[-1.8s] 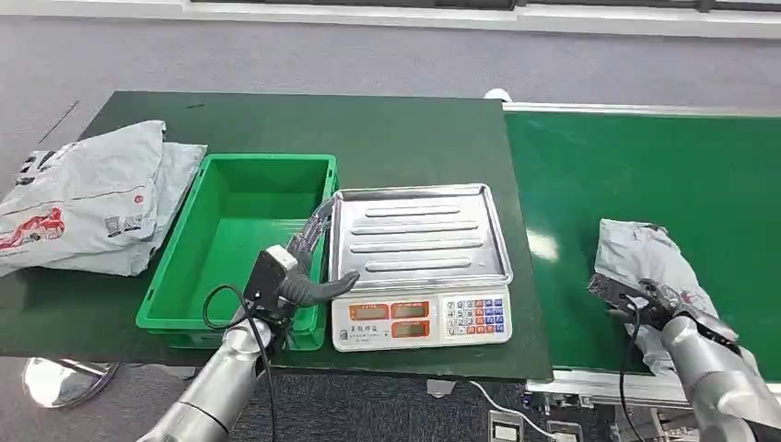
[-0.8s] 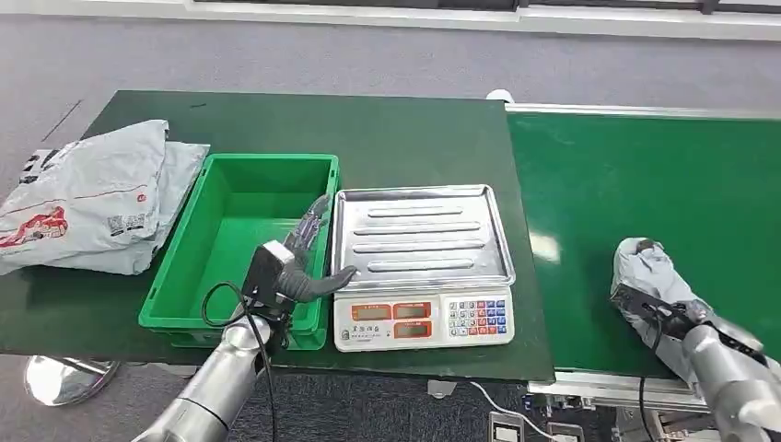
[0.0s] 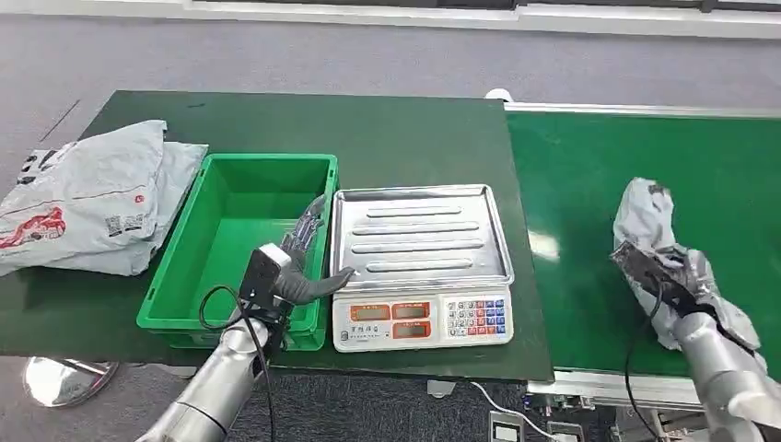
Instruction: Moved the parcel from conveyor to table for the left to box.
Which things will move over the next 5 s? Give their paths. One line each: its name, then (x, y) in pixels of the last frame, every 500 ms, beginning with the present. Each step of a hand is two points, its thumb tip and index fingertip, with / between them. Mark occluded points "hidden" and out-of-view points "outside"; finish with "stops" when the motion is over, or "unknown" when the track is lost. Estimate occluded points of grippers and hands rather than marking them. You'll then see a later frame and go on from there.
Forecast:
small grey mailer parcel: (675, 271) (754, 165) (460, 177) (439, 211) (420, 238) (408, 246) stops
grey mailer parcel with red print: hidden hidden hidden hidden (776, 244) (773, 259) (770, 274) (767, 280) (764, 287) (761, 291) (758, 293)
left robot hand: (353, 270)/(325, 197) (356, 272)/(328, 200) (359, 266)/(331, 194) (362, 268)/(335, 194) (366, 271)/(339, 197) (369, 272)/(340, 200) (368, 271)/(340, 199) (366, 269)/(338, 198) (363, 267)/(336, 196) (365, 243)/(334, 169) (374, 185)/(332, 102)
right robot hand: (647, 271)/(669, 250) (720, 205)/(750, 189) (470, 195)/(471, 165) (448, 224)/(450, 196) (422, 243)/(414, 218) (408, 245)/(383, 216) (420, 240)/(394, 168) (500, 237)/(513, 181) (579, 234)/(632, 195) (619, 234)/(695, 205) (599, 239)/(674, 209)

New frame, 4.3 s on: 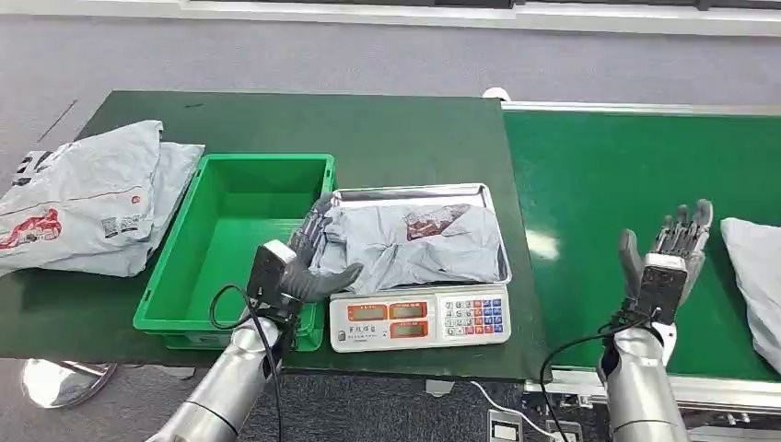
small grey mailer parcel: (406, 245) (406, 245) (406, 245) (404, 245) (394, 244) (383, 234) (387, 209) (354, 143) (269, 166) (261, 217) (267, 235)
grey mailer parcel with red print: (763, 291) (759, 293) (755, 294) (749, 295) (742, 295) (734, 295) (727, 295) (718, 294) (711, 295) (702, 295) (692, 295)
left robot hand: (361, 266)/(334, 195) (370, 209)/(333, 129) (388, 180)/(350, 97) (425, 259)/(420, 192) (403, 278)/(403, 220) (392, 259)/(389, 210) (387, 232)/(382, 186) (344, 182)/(315, 142) (274, 191)/(242, 166) (278, 223)/(252, 197) (280, 216)/(246, 172)
right robot hand: (627, 232)/(704, 203) (607, 237)/(682, 207) (590, 242)/(665, 212) (587, 247)/(663, 216) (588, 256)/(666, 220) (587, 259)/(666, 223) (592, 259)/(671, 225) (602, 261)/(687, 230) (602, 269)/(688, 232) (610, 277)/(698, 242) (614, 282)/(705, 249)

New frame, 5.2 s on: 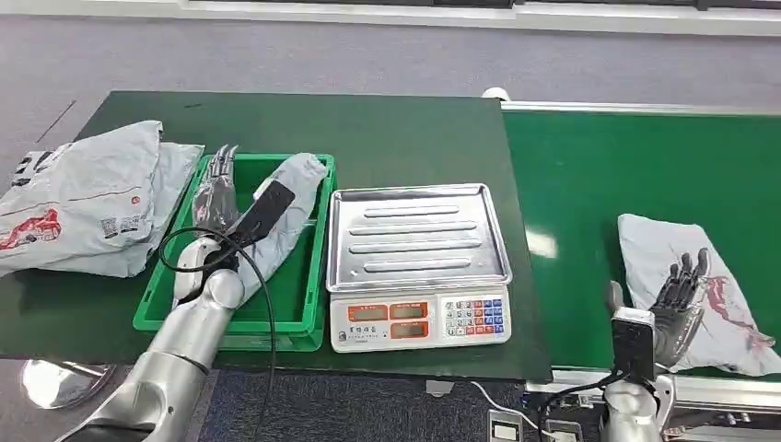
grey mailer parcel with red print: (688, 295) (680, 295) (671, 295) (672, 299) (672, 302) (671, 305) (664, 303) (653, 265) (637, 144) (487, 160) (441, 198)
flat grey mailer parcel with red print: hidden hidden hidden hidden hidden hidden (777, 242) (773, 246) (770, 252) (766, 258) (765, 265)
left robot hand: (276, 201)/(234, 148) (198, 168)/(126, 109) (298, 220)/(304, 147) (318, 228)/(309, 157) (339, 236)/(313, 167) (355, 244)/(317, 175) (354, 247)/(317, 179) (354, 246)/(316, 179) (363, 243)/(325, 176) (362, 234)/(321, 166) (355, 226)/(306, 160)
right robot hand: (613, 282)/(704, 249) (619, 277)/(713, 248) (604, 237)/(676, 205) (618, 264)/(677, 237) (631, 291)/(678, 268) (642, 312)/(678, 292) (639, 304)/(673, 285) (635, 269)/(668, 248) (628, 182)/(680, 160) (493, 172)/(513, 131) (439, 197)/(446, 160)

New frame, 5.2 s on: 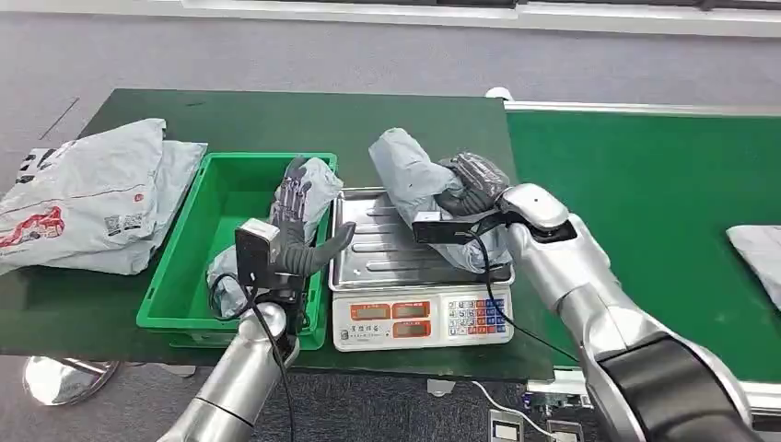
grey mailer parcel with red print: (441, 201) (428, 222) (424, 232) (422, 238) stops
flat grey mailer parcel with red print: (764, 269) (761, 276) (759, 283) (756, 289) (753, 295) (750, 298) (744, 299) (736, 300) (726, 300) (717, 300) (710, 300)
left robot hand: (354, 225)/(304, 160) (338, 209)/(273, 153) (341, 210)/(279, 151) (343, 211)/(283, 151) (344, 211)/(284, 154) (349, 216)/(291, 155) (355, 225)/(305, 155) (370, 229)/(328, 157) (427, 253)/(420, 184) (423, 264)/(423, 196) (422, 269)/(425, 205)
right robot hand: (438, 199)/(444, 164) (422, 227)/(420, 195) (421, 232)/(408, 195) (449, 201)/(440, 149) (532, 143)/(550, 83) (604, 169)/(646, 128) (620, 241)/(688, 215) (602, 249)/(665, 222) (572, 249)/(625, 214) stops

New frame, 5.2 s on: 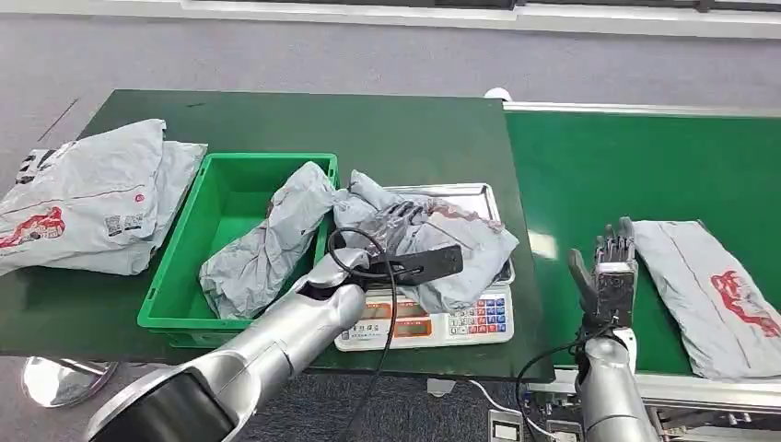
small grey mailer parcel: (265, 242) (265, 242) (264, 242) (258, 243) (237, 244) (220, 244) (217, 242) (214, 238) (214, 238) (223, 240) (237, 242)
grey mailer parcel with red print: (426, 242) (427, 229) (418, 219) (391, 208) (288, 194) (205, 184) (218, 204) (242, 226) (248, 228) (253, 231) (260, 236)
flat grey mailer parcel with red print: (707, 299) (700, 299) (690, 297) (681, 297) (671, 296) (661, 295) (652, 295) (640, 295) (631, 295) (621, 295) (611, 294)
green plastic bin: (242, 247) (242, 247) (242, 247) (242, 247) (242, 247) (242, 247) (242, 247) (242, 247) (242, 247) (250, 247) (264, 248)
digital weighing scale: (420, 266) (420, 266) (420, 266) (420, 266) (420, 266) (420, 266) (420, 266) (420, 266) (420, 266) (427, 266) (438, 265)
left robot hand: (421, 269)/(425, 208) (408, 237)/(416, 193) (395, 216)/(398, 183) (365, 196)/(361, 165) (266, 181)/(250, 153) (188, 169)/(162, 145) (233, 195)/(213, 168) (304, 239)/(290, 208) (315, 253)/(302, 218) (295, 226)/(269, 179) (243, 188)/(204, 117)
right robot hand: (574, 250)/(626, 219) (577, 250)/(631, 219) (577, 247)/(631, 216) (579, 246)/(635, 215) (590, 254)/(648, 225) (599, 260)/(660, 232) (603, 260)/(665, 233) (607, 263)/(670, 235) (607, 264)/(670, 237) (604, 263)/(666, 240) (598, 261)/(658, 244)

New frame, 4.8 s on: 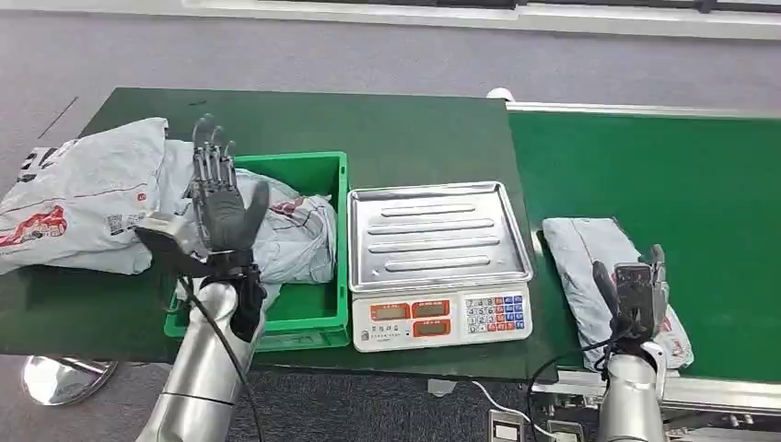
flat grey mailer parcel with red print: (615, 294) (604, 294) (594, 294) (588, 295) (586, 295) (585, 297) (585, 300) (586, 284) (601, 241) (595, 194) (528, 141)
left robot hand: (264, 183)/(216, 120) (212, 195)/(187, 114) (212, 203)/(178, 118) (290, 194)/(238, 115) (328, 192)/(268, 116) (327, 192)/(268, 118) (324, 192)/(265, 118) (318, 196)/(258, 122) (309, 200)/(246, 126) (308, 198)/(245, 121) (314, 197)/(253, 115)
right robot hand: (598, 263)/(658, 245) (598, 259)/(659, 243) (578, 276)/(635, 261) (592, 304)/(642, 280) (600, 316)/(647, 289) (599, 318)/(635, 296) (597, 320)/(619, 305) (601, 299)/(620, 284) (627, 257)/(645, 240) (630, 220)/(649, 205) (572, 168)/(590, 152)

